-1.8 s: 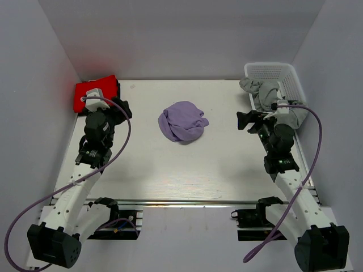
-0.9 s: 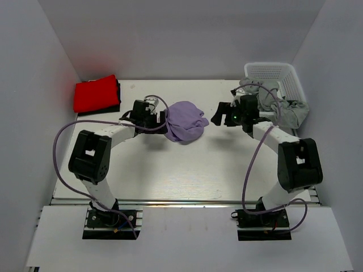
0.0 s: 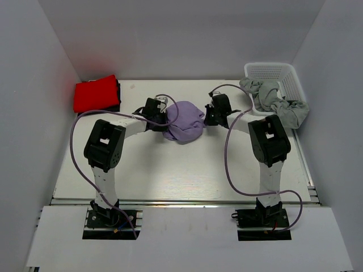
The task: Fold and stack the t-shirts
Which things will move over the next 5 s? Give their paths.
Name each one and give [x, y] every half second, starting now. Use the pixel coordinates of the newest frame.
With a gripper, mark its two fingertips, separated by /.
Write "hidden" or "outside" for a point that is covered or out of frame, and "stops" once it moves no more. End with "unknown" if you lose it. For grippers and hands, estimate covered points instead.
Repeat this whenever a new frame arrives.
purple t-shirt: [183, 122] [162, 124] [152, 125] [167, 122] [184, 123] [185, 127] [184, 127] [184, 126] [192, 109] [203, 106] [204, 123]
robot's left gripper: [167, 129]/[167, 129] [164, 95]/[164, 95] [145, 74]/[145, 74] [187, 41]/[187, 41] [155, 67]/[155, 67] [140, 125]/[140, 125] [137, 126]/[137, 126] [135, 124]/[135, 124] [109, 94]/[109, 94] [90, 91]/[90, 91] [129, 103]/[129, 103]
robot's right gripper: [205, 121]/[205, 121] [212, 93]/[212, 93] [228, 87]/[235, 85] [226, 103]/[245, 101] [228, 113]/[246, 114] [218, 121]/[235, 121] [209, 118]/[221, 118] [213, 109]/[213, 109] [250, 63]/[250, 63] [282, 53]/[282, 53] [234, 68]/[234, 68]

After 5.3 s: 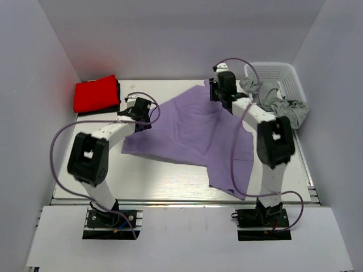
purple t-shirt: [199, 135] [197, 132] [196, 131] [193, 128] [190, 124] [190, 124] [190, 125] [189, 125] [187, 121] [184, 111] [194, 109]
robot's left gripper: [124, 129]/[142, 125] [115, 138]/[133, 130] [116, 160]/[132, 150] [111, 157]/[127, 145] [116, 158]/[127, 149] [125, 145]/[126, 145] [126, 151]/[126, 151] [124, 149]/[124, 149] [121, 139]/[121, 139] [100, 91]/[100, 91] [69, 75]/[69, 75]
robot's right gripper: [211, 92]/[216, 91] [209, 105]/[225, 103] [220, 142]/[237, 144] [212, 127]/[228, 130] [214, 122]/[230, 123] [223, 138]/[239, 140] [236, 156]/[253, 161] [240, 160]/[247, 163] [243, 145]/[243, 145] [268, 88]/[268, 88] [332, 35]/[332, 35]

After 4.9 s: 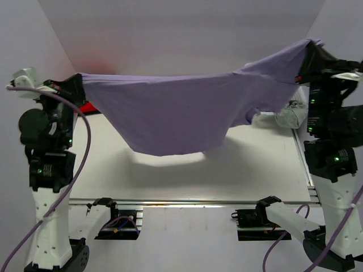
purple t-shirt: [190, 103] [213, 137] [208, 163] [181, 166] [180, 154] [179, 156] [178, 160] [178, 162] [178, 163] [178, 163] [182, 153]
robot's left gripper: [77, 75]/[77, 75] [37, 91]/[37, 91] [75, 89]/[75, 89] [117, 110]/[117, 110] [119, 104]/[119, 104] [116, 108]/[116, 108] [109, 116]/[109, 116] [111, 131]/[111, 131] [100, 141]/[115, 131] [107, 124]/[122, 114] [117, 130]/[131, 121]
robot's right gripper: [315, 42]/[315, 42] outside [341, 45]/[341, 45] [238, 91]/[238, 91] [229, 84]/[229, 84] [235, 106]/[235, 106] [237, 129]/[237, 129] [234, 155]/[234, 155] [225, 157]/[239, 161] [219, 138]/[234, 142] [218, 126]/[233, 131]

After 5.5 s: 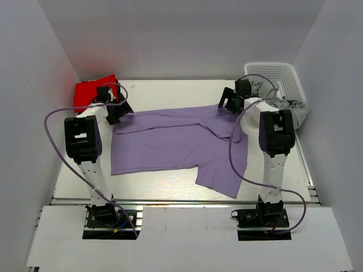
purple t-shirt: [185, 143] [185, 143] [185, 143] [185, 143] [185, 143] [185, 143] [184, 142] [183, 141] [182, 139] [180, 133] [180, 128]
robot's left gripper: [119, 120]/[132, 111] [107, 126]/[122, 116] [107, 176]/[122, 163] [108, 183]/[118, 170] [114, 172]/[114, 172] [113, 168]/[113, 168] [114, 170]/[114, 170] [115, 171]/[115, 171] [115, 162]/[115, 162] [114, 146]/[114, 146] [111, 137]/[111, 137]
robot's right gripper: [220, 106]/[234, 111] [219, 112]/[235, 114] [224, 126]/[240, 129] [224, 134]/[239, 137] [224, 148]/[240, 151] [220, 179]/[236, 181] [222, 189]/[236, 190] [230, 189]/[230, 189] [222, 157]/[222, 157] [226, 129]/[226, 129] [227, 111]/[227, 111]

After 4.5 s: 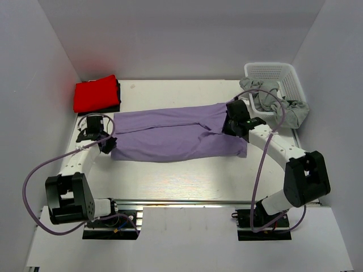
purple t-shirt: [180, 133] [180, 128] [180, 127] [180, 127] [180, 127] [180, 127] [181, 132] [176, 137] [172, 132] [182, 130] [184, 132]
robot's left gripper: [114, 146]/[114, 146] [111, 137]/[111, 137] [110, 133]/[110, 133] [106, 136]/[117, 123] [114, 130]/[126, 118] [121, 133]/[134, 122] [126, 150]/[140, 140] [123, 138]/[139, 130] [133, 145]/[150, 140] [163, 159]/[179, 159] [158, 159]/[175, 160]
robot's right gripper: [226, 129]/[226, 129] [227, 111]/[227, 111] [227, 105]/[227, 105] [217, 95]/[232, 98] [210, 111]/[224, 112] [203, 109]/[217, 112] [204, 94]/[218, 96] [203, 115]/[218, 115] [201, 117]/[215, 119] [192, 96]/[205, 96] [197, 98]/[211, 97]

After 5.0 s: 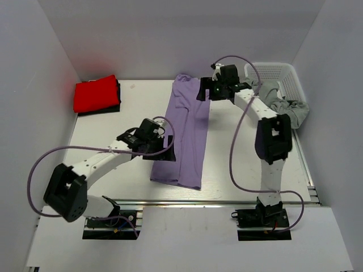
purple t-shirt: [184, 132] [184, 132] [184, 132] [184, 132] [186, 133] [188, 127] [188, 119] [188, 114] stops
robot's left gripper: [158, 159]/[175, 160] [140, 179]/[159, 177] [146, 179]/[158, 177] [155, 178]/[156, 178] [158, 181]/[159, 181] [162, 167]/[163, 167] [167, 125]/[168, 125] [167, 106]/[168, 106] [171, 107]/[172, 107] [162, 100]/[176, 96] [152, 129]/[168, 125]
robot's right gripper: [197, 98]/[211, 97] [203, 172]/[215, 171] [194, 189]/[205, 189] [199, 189]/[200, 189] [198, 189]/[198, 189] [197, 172]/[197, 172] [201, 140]/[201, 140] [204, 115]/[204, 115] [207, 114]/[207, 114] [203, 107]/[213, 108] [203, 130]/[216, 131]

